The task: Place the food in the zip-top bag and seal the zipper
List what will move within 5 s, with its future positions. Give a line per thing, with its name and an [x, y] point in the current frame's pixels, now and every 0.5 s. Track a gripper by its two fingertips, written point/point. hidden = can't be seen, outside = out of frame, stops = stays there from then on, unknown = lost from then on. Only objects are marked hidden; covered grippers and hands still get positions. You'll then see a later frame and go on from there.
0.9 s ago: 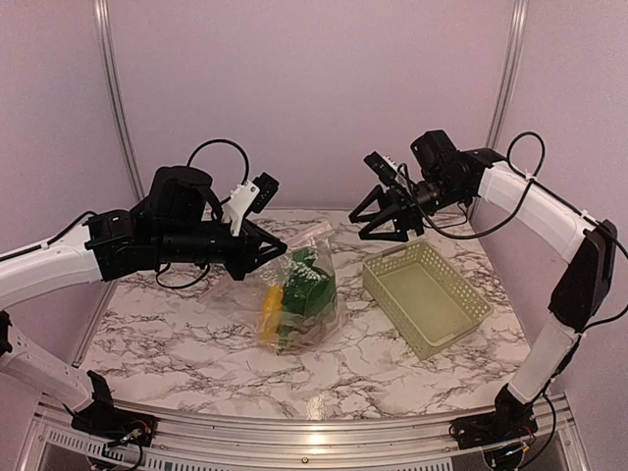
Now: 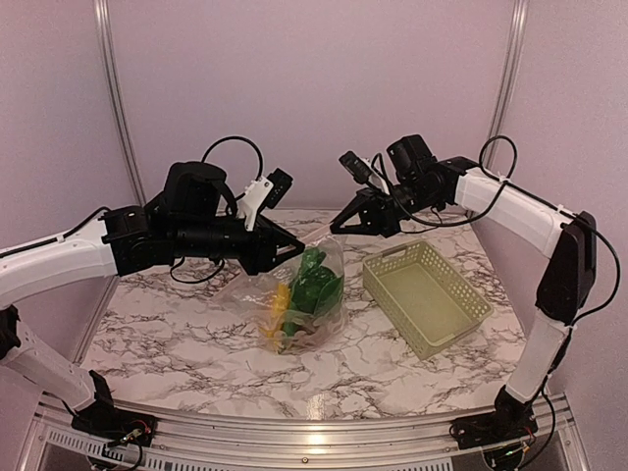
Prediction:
clear zip-top bag: [294, 292] [294, 292] [293, 291] [295, 290] [298, 285] [302, 282] [306, 280] [314, 273] stops
yellow toy vegetable: [278, 313] [278, 313] [278, 313] [277, 313] [276, 313] [278, 311] [281, 309] [288, 303] stops
green leafy vegetable: [317, 289] [317, 289] [317, 289] [318, 288] [322, 285] [326, 283] [330, 280] [339, 274] stops
long green cucumber: [298, 297] [298, 297] [298, 297] [299, 297] [300, 295] [302, 293] [305, 291] [311, 287] stops
dark red grapes: [310, 331] [310, 331] [310, 331] [310, 330] [311, 328] [314, 326] [316, 323] [324, 319] [327, 318] [325, 319] [318, 319]
robot's left gripper: [294, 241]/[303, 249] [288, 234]/[299, 243] [299, 237]/[307, 245] [301, 242]/[303, 244] [290, 237]/[292, 239] [263, 246]/[265, 248] [241, 256]/[243, 258] [217, 257]/[233, 270] [239, 257]/[252, 266] [254, 253]/[259, 257] [264, 241]/[264, 241]
robot's right gripper: [332, 230]/[332, 230] [332, 228]/[332, 228] [332, 229]/[332, 229] [336, 227]/[335, 227] [350, 219]/[350, 219] [359, 216]/[358, 216] [364, 214]/[364, 214] [374, 209]/[374, 209] [376, 210]/[375, 210] [376, 212]/[376, 212] [364, 210]/[361, 201]

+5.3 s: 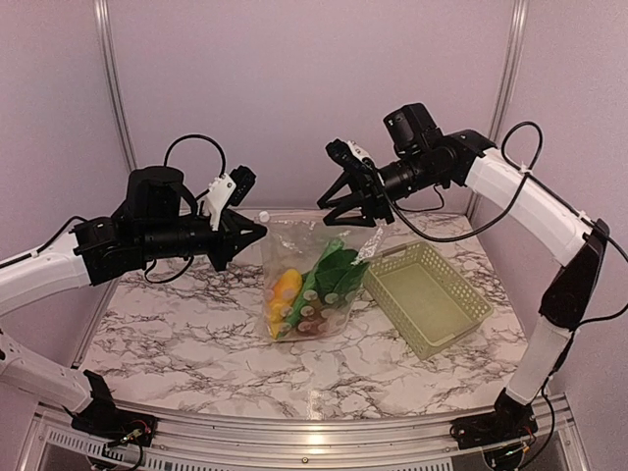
robot's left gripper: [265, 232]/[265, 232] [269, 242]/[270, 242] [271, 244]/[271, 244] [270, 242]/[270, 242] [268, 239]/[271, 242] [269, 240]/[270, 240] [254, 241]/[255, 241] [252, 241]/[252, 241] [253, 241]/[254, 242] [247, 236]/[249, 238] [212, 199]/[249, 218]
robot's right gripper: [326, 222]/[321, 206] [282, 228]/[279, 210] [274, 232]/[272, 222] [270, 234]/[269, 227] [269, 231]/[269, 228] [270, 231]/[270, 228] [332, 226]/[331, 223] [371, 226]/[371, 224] [382, 227]/[381, 225] [393, 230]/[392, 222] [424, 182]/[437, 166]

